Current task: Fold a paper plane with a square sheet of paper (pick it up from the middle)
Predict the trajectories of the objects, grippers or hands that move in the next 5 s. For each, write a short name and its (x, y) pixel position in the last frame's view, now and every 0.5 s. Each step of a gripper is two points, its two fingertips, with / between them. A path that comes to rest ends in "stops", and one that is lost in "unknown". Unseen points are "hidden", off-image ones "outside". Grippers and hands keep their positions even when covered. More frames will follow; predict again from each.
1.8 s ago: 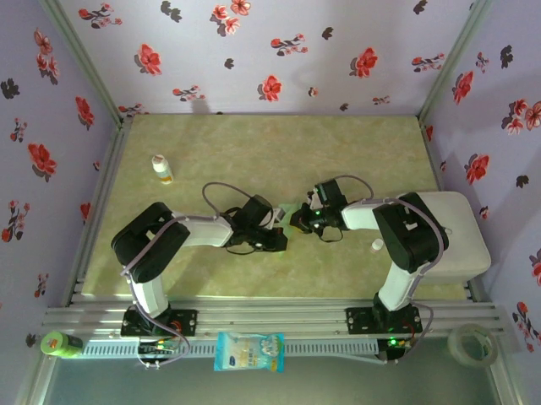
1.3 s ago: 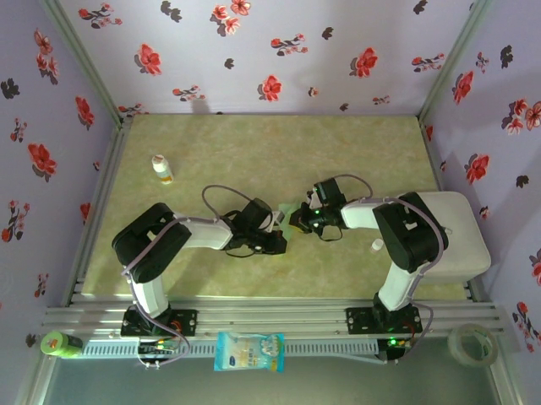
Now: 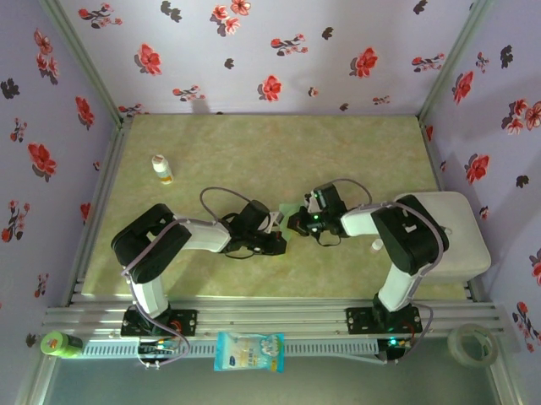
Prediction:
robot's left gripper: (286, 250)/(286, 250) (286, 250)/(286, 250) (288, 239)/(289, 239) (289, 233)/(290, 233) (285, 236)/(285, 236) (283, 238)/(283, 238) (283, 238)/(283, 238) (283, 238)/(283, 238) (283, 239)/(283, 239) (283, 239)/(283, 239) (278, 242)/(278, 242)
robot's right gripper: (287, 226)/(287, 226) (290, 221)/(290, 221) (291, 220)/(291, 220) (291, 220)/(291, 220) (292, 219)/(292, 220) (291, 213)/(291, 213) (289, 218)/(289, 218) (295, 209)/(295, 209) (305, 199)/(306, 200) (290, 211)/(290, 211) (288, 222)/(288, 222)

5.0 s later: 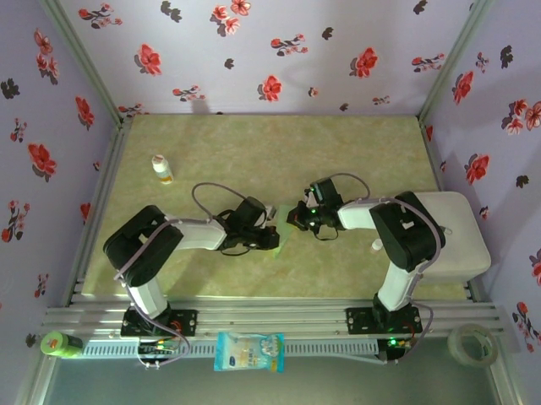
robot's left gripper: (279, 242)/(279, 242) (289, 232)/(289, 232) (288, 240)/(289, 240) (280, 248)/(280, 248) (282, 244)/(282, 244) (279, 254)/(279, 254) (269, 263)/(269, 263) (279, 236)/(279, 236) (289, 230)/(289, 230) (287, 236)/(287, 236) (288, 235)/(288, 235)

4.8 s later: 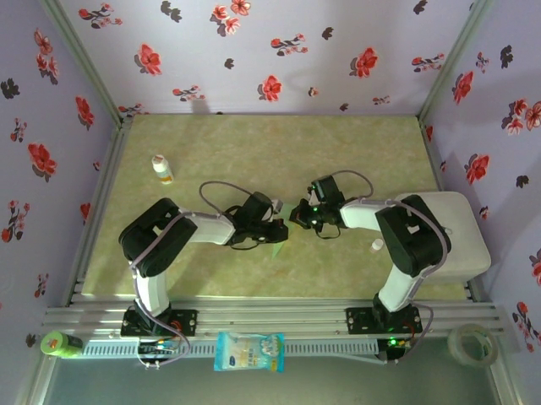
green paper plane: (284, 224) (283, 224) (282, 224) (282, 224) (282, 225) (283, 225) (281, 224) (263, 221) (254, 224) (256, 224) (259, 225)
robot's left gripper: (287, 236)/(287, 236) (288, 235)/(288, 235) (278, 224)/(283, 223) (264, 230)/(269, 229) (271, 232)/(277, 232) (276, 233)/(282, 232) (282, 232)/(282, 232) (262, 221)/(262, 221) (254, 226)/(255, 226) (254, 227)/(257, 227) (256, 230)/(260, 230)
robot's right gripper: (291, 220)/(291, 220) (302, 210)/(302, 210) (305, 199)/(306, 200) (297, 220)/(299, 221) stops

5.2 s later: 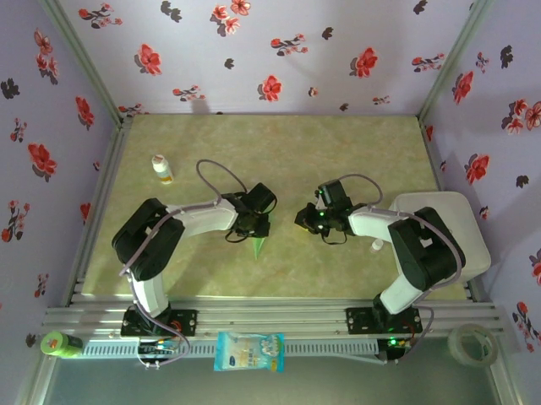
green paper plane: (260, 225) (261, 219) (263, 213) (260, 212) (257, 211) (255, 210) (256, 210) (258, 210) (261, 209) (265, 208) (266, 211)
robot's left gripper: (258, 231)/(262, 231) (256, 222)/(263, 223) (249, 216)/(264, 217) (162, 198)/(193, 190) (208, 206)/(224, 200) (245, 220)/(254, 216) (252, 219)/(261, 215) (250, 221)/(260, 217) (257, 221)/(259, 220) (262, 215)/(263, 215) (263, 220)/(264, 220)
robot's right gripper: (296, 222)/(298, 224) (301, 219)/(304, 220) (333, 204)/(347, 208) (365, 183)/(389, 187) (353, 172)/(375, 172) (312, 187)/(326, 186) (300, 197)/(312, 197) (289, 202)/(300, 203) (280, 202)/(291, 204) (268, 203)/(277, 207) (271, 212)/(272, 212)

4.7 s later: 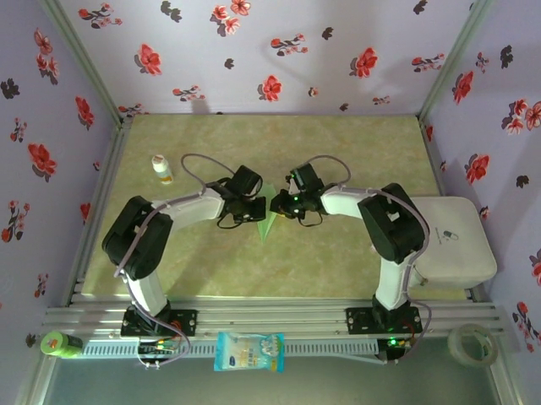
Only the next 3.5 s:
robot's left gripper: (262, 216)/(263, 216) (262, 222)/(266, 222) (263, 223)/(264, 223) (261, 216)/(264, 216) (261, 213)/(270, 214) (257, 209)/(271, 210) (206, 178)/(229, 176) (141, 211)/(169, 207)
robot's right gripper: (271, 210)/(275, 211) (271, 213)/(271, 213) (271, 211)/(276, 214) (309, 194)/(317, 199) (323, 197)/(334, 201) (358, 186)/(385, 189) (364, 185)/(389, 188) (363, 183)/(391, 188)

